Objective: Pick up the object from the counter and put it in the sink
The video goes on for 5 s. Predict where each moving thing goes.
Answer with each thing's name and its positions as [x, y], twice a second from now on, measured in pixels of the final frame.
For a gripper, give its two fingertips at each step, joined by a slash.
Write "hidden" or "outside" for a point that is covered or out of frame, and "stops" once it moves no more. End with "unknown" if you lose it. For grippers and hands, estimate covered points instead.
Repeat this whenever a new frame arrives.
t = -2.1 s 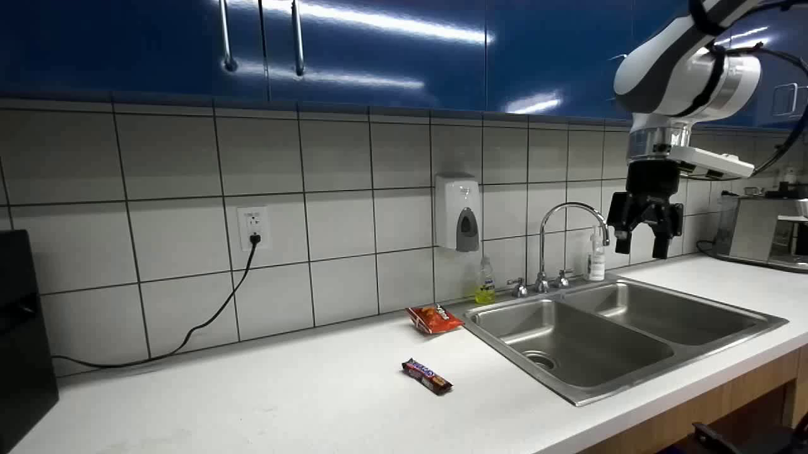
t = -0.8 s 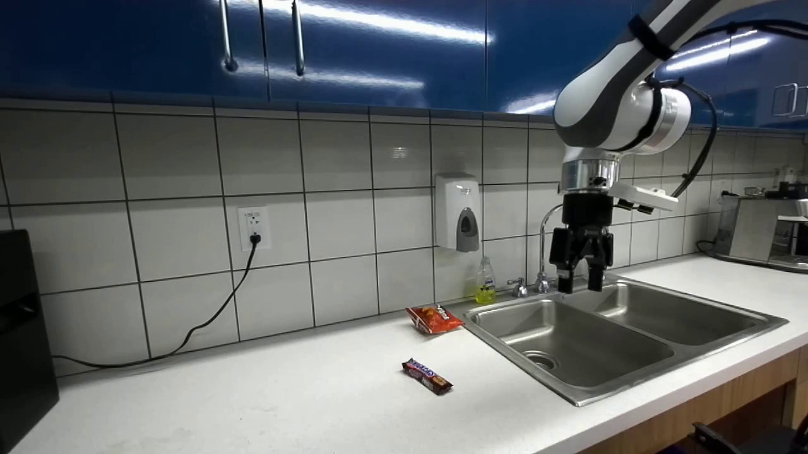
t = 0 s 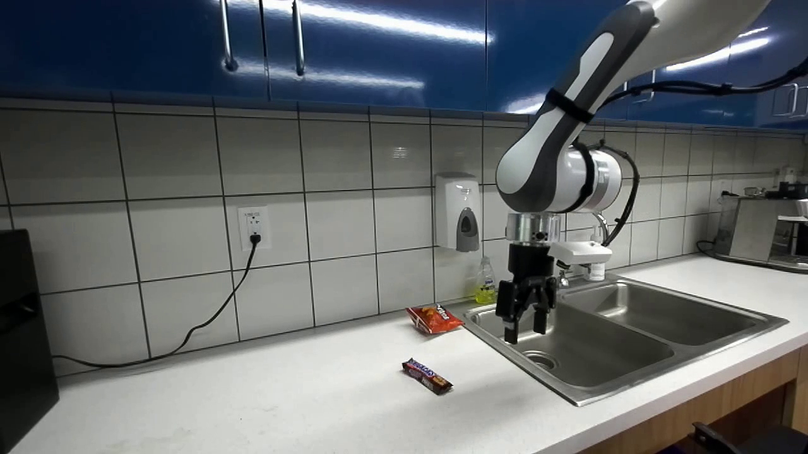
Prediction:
gripper: [537, 332]/[513, 342] [500, 343]/[476, 355] [473, 356]/[448, 368] [470, 357]/[445, 369] [470, 358]/[446, 370] [463, 362]/[439, 375] [455, 364]/[433, 379] [446, 366]/[424, 381] [440, 369]/[417, 384] [435, 368]/[412, 382] [432, 371]/[412, 383]

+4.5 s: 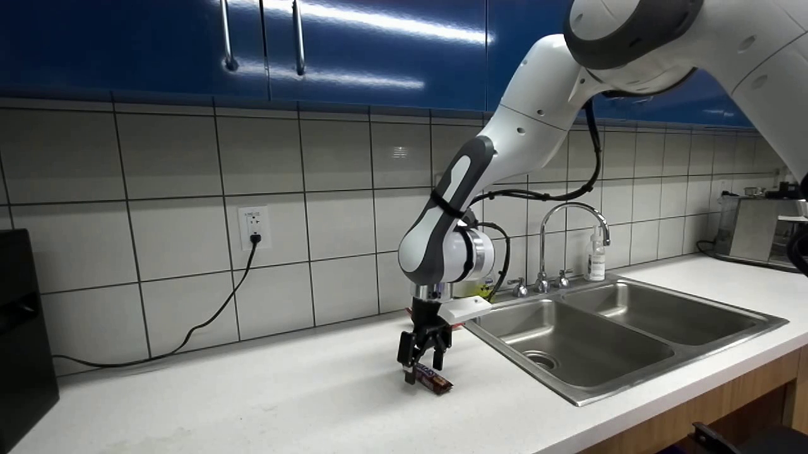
Snickers candy bar: [427, 376] [426, 377] [425, 379] [423, 379] [417, 370] [431, 355] [451, 338] [478, 327] [502, 321] [525, 318] [547, 317]
gripper: [435, 368]/[412, 382] [431, 372]/[412, 383] [425, 381]/[420, 384] [424, 381]/[420, 383] [418, 372]/[413, 374] [419, 357]/[415, 359] [447, 340]/[442, 341] [479, 329]/[474, 329] [504, 322]/[498, 321] [526, 317]/[520, 316] [548, 317]/[542, 315]

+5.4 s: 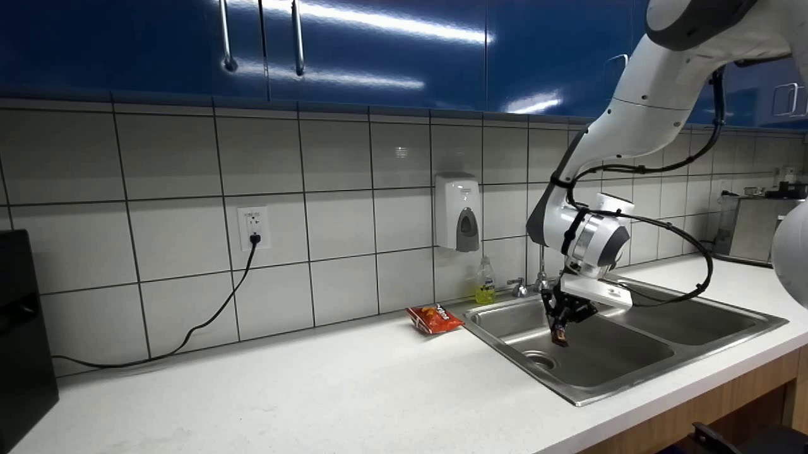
Snickers candy bar: [555, 330] [558, 350] [555, 366] [554, 375] hidden hidden hidden hidden hidden hidden hidden
gripper: [559, 330]/[552, 329] [560, 351]/[553, 349] [558, 368]/[552, 366] [557, 374]/[551, 373] [555, 382]/[549, 381] [559, 378]/[540, 377] [561, 373]/[530, 370] [557, 367]/[526, 365] [558, 357]/[527, 355] [558, 347]/[528, 345] [565, 345]/[534, 343]

